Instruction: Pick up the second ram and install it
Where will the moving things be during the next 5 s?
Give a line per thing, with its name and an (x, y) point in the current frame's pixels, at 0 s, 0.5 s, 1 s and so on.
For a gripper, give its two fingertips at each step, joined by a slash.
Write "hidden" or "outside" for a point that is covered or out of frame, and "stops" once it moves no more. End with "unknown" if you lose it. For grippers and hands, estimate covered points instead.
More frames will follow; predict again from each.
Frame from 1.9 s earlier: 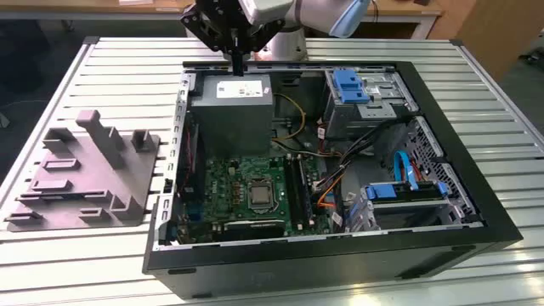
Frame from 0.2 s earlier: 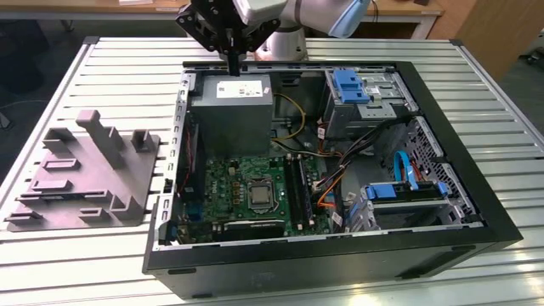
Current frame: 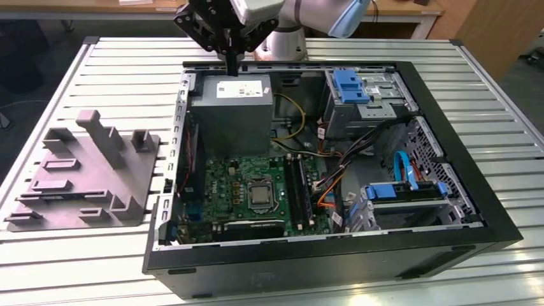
gripper: (235, 77)/(235, 77) (231, 77)/(231, 77) (226, 77)/(225, 77) (218, 78)/(218, 78) (212, 78)/(212, 78) (206, 78)/(205, 78) (199, 78)/(199, 78) (192, 78)/(192, 78) (186, 79)/(186, 79) (179, 79)/(179, 79) (173, 79)/(173, 79)

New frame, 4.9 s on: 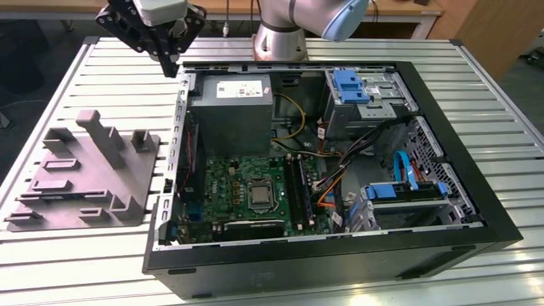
gripper: (174, 79)/(174, 79) (168, 79)/(168, 79) (162, 79)/(162, 79) (157, 79)/(157, 79) (153, 79)/(153, 79) (148, 79)/(148, 79) (143, 80)/(143, 80) (137, 80)/(136, 80) (130, 80)/(130, 80) (123, 80)/(123, 80) (116, 80)/(115, 80)

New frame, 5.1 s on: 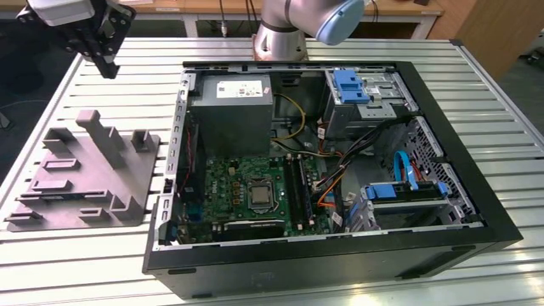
gripper: (114, 80)/(114, 80) (107, 81)/(107, 81) (101, 81)/(101, 81) (95, 81)/(95, 81) (89, 81)/(89, 81) (85, 81)/(84, 81) (80, 81)/(80, 81) (77, 81)/(77, 81) (74, 82)/(73, 82) (68, 82)/(68, 82) (64, 84)/(63, 84)

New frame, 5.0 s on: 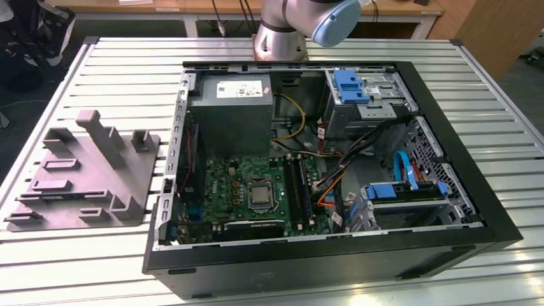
gripper: (64, 84)/(63, 84) (62, 87)/(62, 87) (59, 92)/(59, 92) (55, 99)/(55, 99) (51, 107)/(51, 107) (47, 114)/(47, 114) (45, 118)/(44, 118) (42, 122)/(42, 122) (39, 125)/(39, 125) (37, 130)/(37, 130) (37, 136)/(36, 136)

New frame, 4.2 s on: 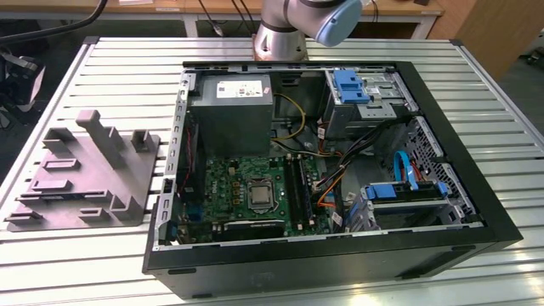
gripper: (38, 127)/(38, 127) (37, 132)/(37, 132) (36, 138)/(36, 138) (36, 143)/(36, 143) (34, 147)/(34, 147) (32, 150)/(32, 150) (30, 154)/(30, 154) (29, 159)/(29, 159) stops

